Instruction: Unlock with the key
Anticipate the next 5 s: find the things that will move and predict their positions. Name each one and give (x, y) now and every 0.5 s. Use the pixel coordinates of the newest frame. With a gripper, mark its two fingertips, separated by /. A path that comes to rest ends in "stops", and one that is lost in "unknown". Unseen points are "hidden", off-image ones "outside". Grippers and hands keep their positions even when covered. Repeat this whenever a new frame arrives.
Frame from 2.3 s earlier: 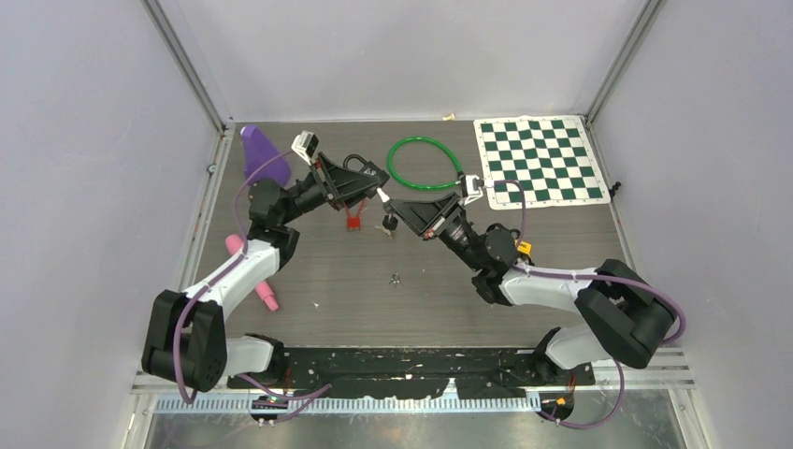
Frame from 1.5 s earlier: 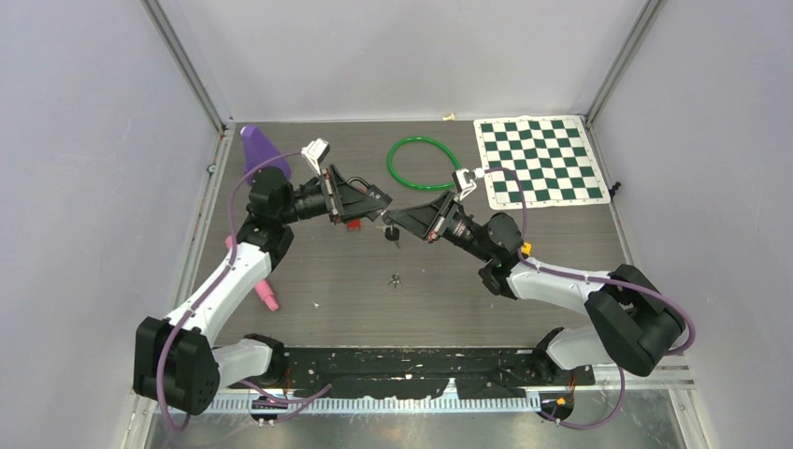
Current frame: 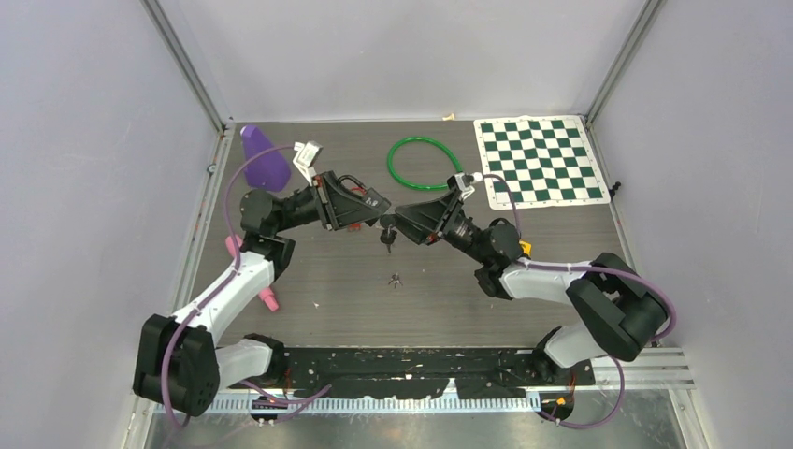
black padlock: (369, 197) (368, 206) (366, 214) (364, 223) (365, 233) (363, 246) (355, 256) (345, 261) (334, 266) (331, 272) (335, 281)
black-headed keys on a ring: (388, 231) (387, 238) (386, 246) (385, 254) (386, 260) (384, 271) (374, 287) (361, 290) (348, 293) (344, 297) (347, 302)
robot's left gripper: (380, 207)/(380, 209) (378, 220)/(376, 221) (380, 228)/(378, 230) (379, 233)/(377, 235) (373, 230)/(372, 231) (361, 234)/(365, 231) (350, 246)/(352, 245) (330, 238)/(332, 238) (325, 251)/(327, 250) (338, 252)/(339, 251) (346, 259)/(348, 258)
robot's right gripper: (396, 208)/(388, 215) (393, 224)/(394, 220) (379, 229)/(380, 223) (378, 226)/(379, 224) (379, 233)/(381, 230) (380, 243)/(383, 240) (372, 263)/(376, 258) (343, 279)/(351, 263) (353, 271)/(368, 252) (329, 288)/(343, 265) (335, 287)/(339, 283)

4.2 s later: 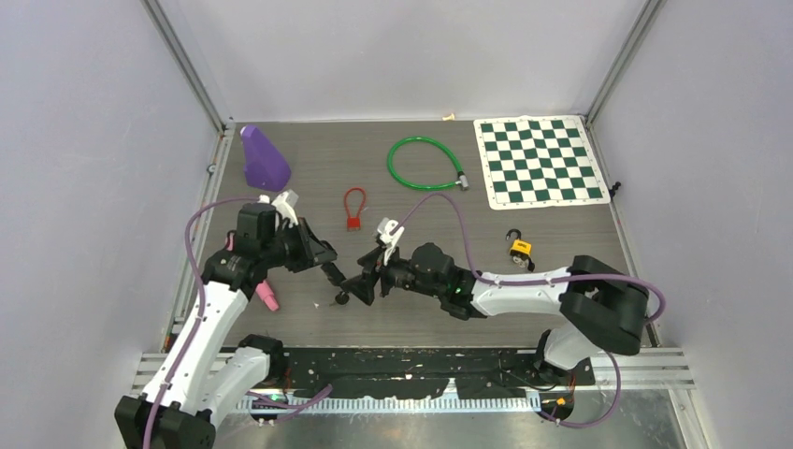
black padlock: (330, 268) (333, 276) (336, 285) (331, 283) (317, 253) (311, 240) stops
black-headed keys on a ring: (342, 294) (345, 299) (349, 304) (343, 305) (332, 270) (327, 258) stops
green cable lock: (426, 164) (426, 164) (426, 164) (426, 164) (426, 164) (426, 164) (426, 164) (426, 164) (431, 175) (435, 211) (432, 237)
robot's left gripper: (331, 256)/(333, 255) (344, 254)/(346, 253) (342, 272)/(344, 271) (328, 266)/(330, 265) (311, 235)/(314, 233) (276, 227)/(297, 204) (255, 185)/(290, 169) (280, 220)/(316, 213) stops
robot's right gripper: (342, 284)/(357, 262) (334, 280)/(338, 273) (333, 300)/(337, 298) (347, 282)/(366, 278) (383, 262)/(406, 253) (416, 257)/(446, 248) (426, 232)/(459, 224) (451, 182)/(477, 181) (458, 179)/(466, 179) (470, 244)/(476, 245) (444, 254)/(466, 254)

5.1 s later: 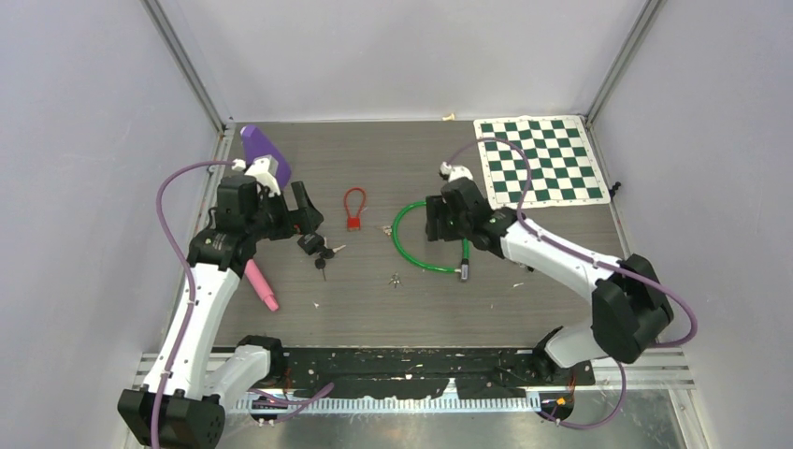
small silver keys on a ring: (384, 229) (384, 229) (385, 234) (399, 263) (413, 283) (435, 311) stops
robot's left gripper: (287, 222)/(321, 216) (288, 222)/(322, 216) (290, 223)/(323, 216) (300, 229)/(331, 223) (324, 267)/(349, 259) (331, 281)/(356, 275) (332, 284)/(358, 279) (337, 289)/(363, 286) (343, 289)/(370, 288) (367, 281)/(389, 284) (372, 275)/(394, 279)
robot's right gripper: (428, 231)/(450, 228) (379, 221)/(394, 212) (381, 234)/(391, 226) (397, 258)/(397, 258) (403, 271)/(403, 270) (436, 312)/(447, 305) (433, 303)/(453, 295) (433, 303)/(449, 300) (441, 301)/(442, 300) (435, 282)/(436, 282) (437, 300)/(452, 298)

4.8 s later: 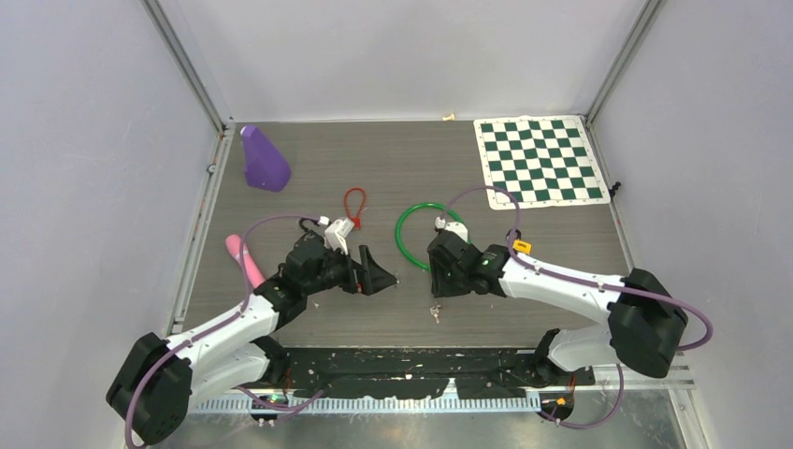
small silver keys on a ring: (435, 313) (435, 311) (435, 311) (421, 301) (406, 291) (398, 286) (390, 280) (378, 263) (386, 265) (395, 267) (396, 267)
robot's left gripper: (374, 273)/(395, 277) (368, 278)/(391, 281) (364, 279)/(388, 282) (373, 277)/(393, 277) (389, 267)/(398, 268) (398, 268)/(400, 270) (392, 261)/(392, 261) (384, 245)/(384, 246) (391, 248)/(391, 249) (397, 249)/(397, 250) (399, 248)/(399, 248)
robot's right gripper: (434, 291)/(446, 290) (429, 309)/(445, 305) (435, 309)/(438, 308) (429, 301)/(430, 300) (409, 290)/(410, 289) (400, 286)/(400, 285) (394, 289)/(406, 275) (402, 277)/(412, 258) (401, 263)/(403, 248) (397, 265)/(397, 258) (396, 264)/(396, 260)

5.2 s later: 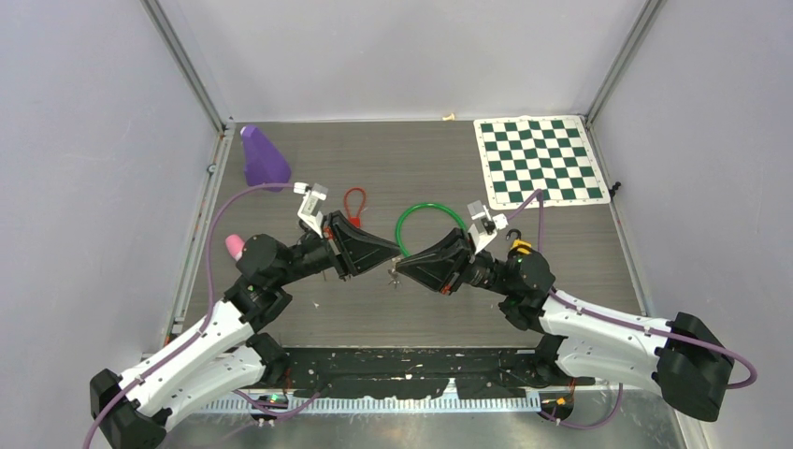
green cable lock: (434, 239) (434, 239) (434, 239) (434, 239) (428, 240) (414, 242) (395, 239) (389, 237) (389, 237) (389, 238) (388, 231)
small silver keys on a ring: (395, 267) (395, 268) (405, 268) (429, 267) (449, 268) (452, 271) (452, 273) (452, 274) (454, 277) (451, 281) (438, 283)
robot's left gripper: (399, 246)/(399, 247) (403, 249)/(403, 249) (405, 249)/(405, 251) (398, 211)/(425, 216) (397, 235)/(420, 237) (393, 237)/(398, 237) (341, 243)/(362, 238) (384, 245)/(411, 246) (413, 257)/(429, 260) (422, 266)/(426, 267) (421, 239)/(427, 236)
robot's right gripper: (396, 265)/(396, 262) (398, 265)/(397, 262) (401, 265)/(401, 265) (436, 268)/(436, 268) (451, 272)/(452, 272) (455, 275)/(456, 275) (454, 276)/(455, 275) (454, 276)/(455, 276) (457, 280)/(457, 280) (455, 282)/(456, 281) (442, 287)/(442, 287)

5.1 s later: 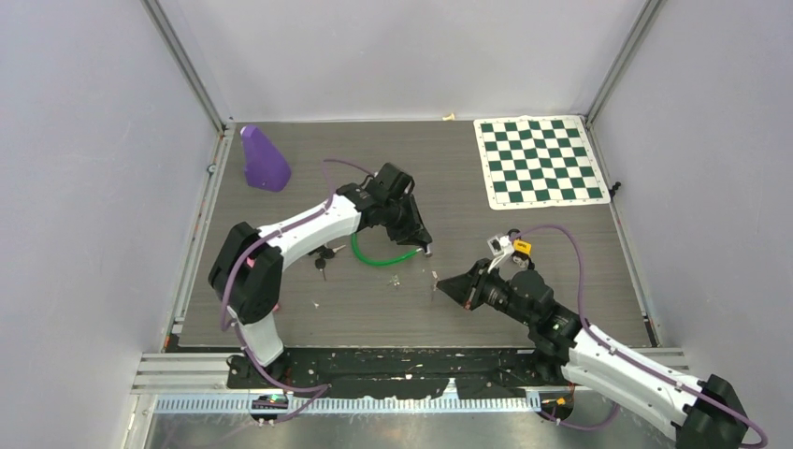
small silver keys on a ring: (434, 284) (431, 279) (432, 276) (434, 272) (435, 270) (435, 271) (436, 271) (437, 268) (438, 263) (438, 257) (439, 253)
robot's right gripper: (439, 284)/(439, 284) (435, 275)/(435, 275) (437, 273)/(437, 273) (440, 273)/(440, 273) (440, 270)/(440, 270) (440, 270)/(440, 270) (441, 268)/(441, 268) (443, 266)/(443, 266) (443, 265)/(443, 265) (441, 256)/(442, 256) (443, 250)/(444, 250)

